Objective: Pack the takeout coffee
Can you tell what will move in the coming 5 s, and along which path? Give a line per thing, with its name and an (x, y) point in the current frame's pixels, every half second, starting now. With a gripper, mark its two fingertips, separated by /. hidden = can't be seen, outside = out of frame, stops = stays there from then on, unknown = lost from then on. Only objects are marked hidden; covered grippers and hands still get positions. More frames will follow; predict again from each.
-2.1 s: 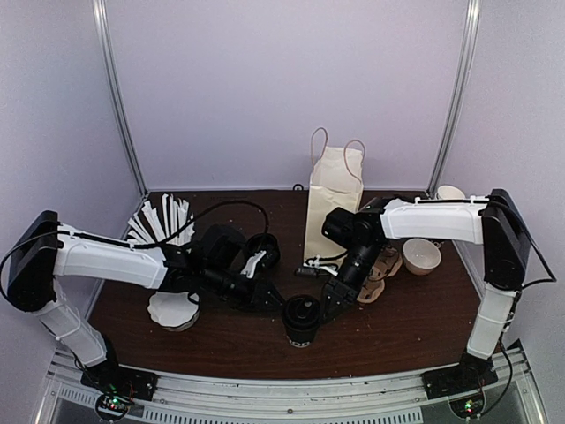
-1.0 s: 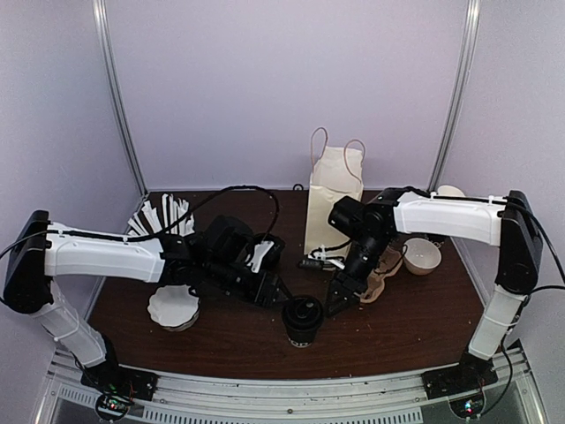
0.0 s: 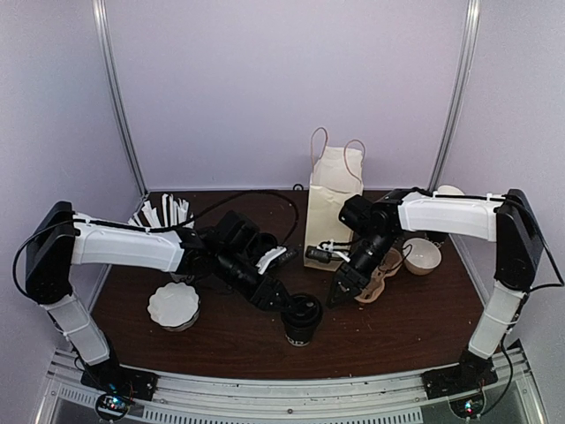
robot's left gripper: (287, 305)/(295, 311) (290, 310)/(296, 315) (295, 306)/(301, 312) (294, 305)/(300, 310) (295, 303)/(302, 308) (295, 304)/(302, 308) (295, 304)/(302, 309) (291, 300)/(300, 306) (290, 285)/(301, 294) (293, 296)/(303, 303) (288, 300)/(297, 306)
robot's right gripper: (329, 306)/(332, 301) (323, 306)/(327, 304) (324, 301)/(328, 300) (327, 304)/(331, 303) (333, 305)/(337, 305) (330, 310)/(334, 311) (332, 312)/(336, 313) (334, 303)/(339, 299) (341, 309)/(344, 302) (330, 314)/(333, 309) (329, 306)/(333, 300)

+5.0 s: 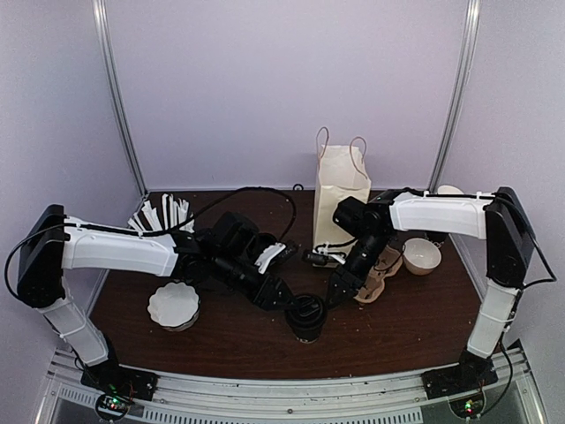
robot's left gripper: (288, 300)/(297, 306) (291, 299)/(302, 305) (295, 296)/(305, 301) (296, 297)/(304, 301) (296, 299)/(304, 302) (294, 293)/(305, 299) (281, 241)/(296, 255) (206, 199)/(230, 213) (209, 194)/(232, 208) stops
robot's right gripper: (329, 306)/(333, 300) (346, 305)/(350, 298) (335, 320)/(339, 316) (329, 319)/(332, 317) (329, 321)/(333, 321) (331, 314)/(335, 310) (346, 286)/(348, 268) (318, 295)/(311, 261) (315, 317)/(306, 283) (316, 322)/(306, 289) (314, 324)/(305, 294)

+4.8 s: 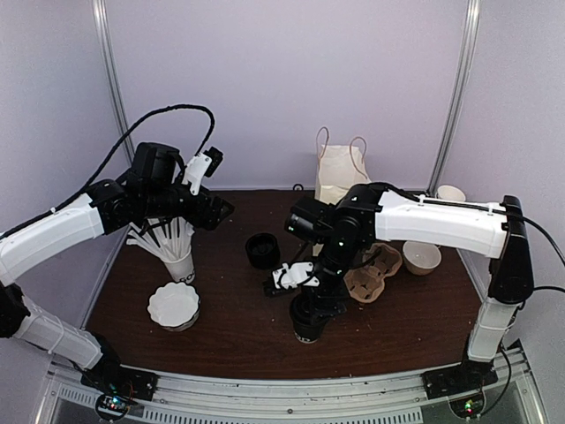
black lidded coffee cup: (309, 317) (309, 317) (309, 318) (311, 318) (316, 316) (356, 297) (423, 277) (451, 279) stops
robot's left gripper: (210, 195)/(233, 209) (210, 195)/(234, 210) (213, 198)/(236, 213) (214, 198)/(236, 213) (215, 201)/(237, 216) (215, 202)/(237, 218) (216, 202)/(238, 217) (217, 203)/(239, 219) (219, 201)/(240, 217) (222, 205)/(242, 221) (229, 213)/(246, 227)
robot's right gripper: (314, 324)/(305, 294) (314, 324)/(305, 293) (314, 325)/(305, 292) (313, 323)/(306, 296) (318, 321)/(311, 294) (351, 301)/(346, 273) (423, 276)/(428, 253) (450, 272)/(460, 256) (445, 270)/(459, 254) (449, 248)/(465, 230) (414, 234)/(423, 214)

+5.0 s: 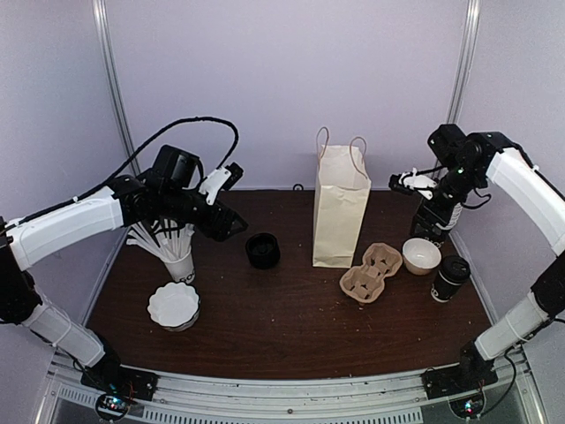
cream paper bag with handles: (340, 206) (340, 206) (340, 206) (340, 206) (338, 204) (336, 196) (323, 209) (299, 262) (298, 282) stops
robot's left gripper: (229, 213)/(246, 227) (233, 218)/(249, 232) (233, 220)/(249, 234) (235, 222)/(250, 236) (235, 222)/(251, 236) (234, 220)/(250, 234) (222, 182)/(233, 200) (193, 148)/(202, 170) (227, 185)/(234, 204) (273, 204)/(279, 225) (297, 222)/(303, 236)
robot's right gripper: (414, 234)/(423, 214) (371, 175)/(387, 161) (355, 174)/(375, 162) (357, 174)/(368, 168) (362, 168)/(362, 168) (350, 161)/(350, 161) (342, 147)/(342, 147) (317, 200)/(317, 200) (300, 232)/(299, 224) (318, 217)/(317, 198) (362, 207)/(362, 191)

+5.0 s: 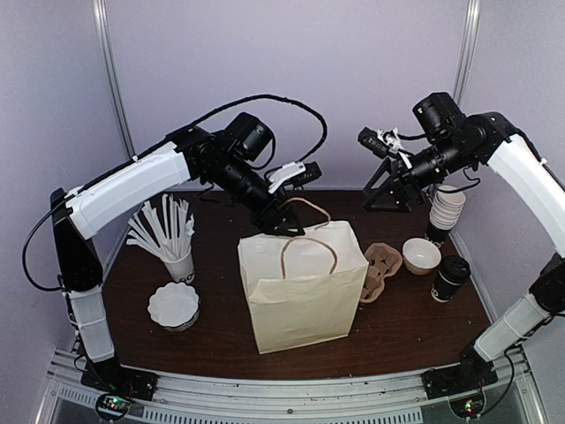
cream paper bag with handles: (300, 284) (301, 284) (280, 284) (273, 280) stops
brown cardboard cup carrier: (371, 273) (371, 273) (371, 273) (371, 273) (372, 275) (374, 284) (374, 284) (375, 283) (378, 283) stops
robot's left gripper: (298, 223)/(303, 236) (294, 233)/(294, 233) (273, 227)/(273, 227) (267, 232)/(267, 232) (265, 230)/(265, 230) (265, 230)/(265, 230) (265, 230)/(265, 230) (265, 230)/(265, 230) (266, 232)/(266, 232) stops
robot's right gripper: (365, 208)/(365, 192) (383, 233)/(388, 222) (383, 255)/(391, 243) (369, 279)/(371, 273) (366, 297)/(368, 294) (398, 307)/(399, 303) (403, 289)/(405, 286) (396, 307)/(397, 305) (403, 287)/(406, 282) (388, 272)/(394, 261) (377, 283)/(382, 272)

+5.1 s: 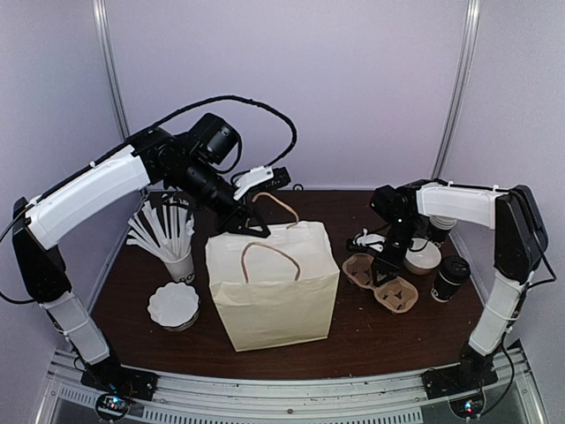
cream paper bag with handles: (273, 284) (274, 285) (274, 285) (273, 285) (281, 285) (296, 281) (312, 275) (324, 281) (323, 283) (320, 284) (316, 286)
brown cardboard cup carrier: (380, 283) (380, 283) (380, 283) (380, 283) (383, 246) (377, 194) (359, 170) (328, 195) (322, 218) (316, 227) (312, 232)
robot's left gripper: (268, 234)/(268, 234) (268, 236)/(268, 236) (268, 236)/(268, 236) (268, 236)/(268, 236) (271, 239)/(271, 239) (291, 228)/(291, 228) (305, 225)/(305, 225) (316, 230)/(316, 230) (316, 230)/(316, 230) (315, 232)/(315, 232) (310, 238)/(311, 240)
robot's right gripper: (376, 284)/(381, 273) (376, 284)/(382, 273) (374, 285)/(380, 274) (376, 285)/(380, 278) (383, 255)/(388, 246) (376, 188)/(378, 179) (364, 169)/(362, 158) (330, 202)/(327, 190) (321, 228)/(318, 215) (311, 229)/(309, 218) (311, 242)/(308, 231)

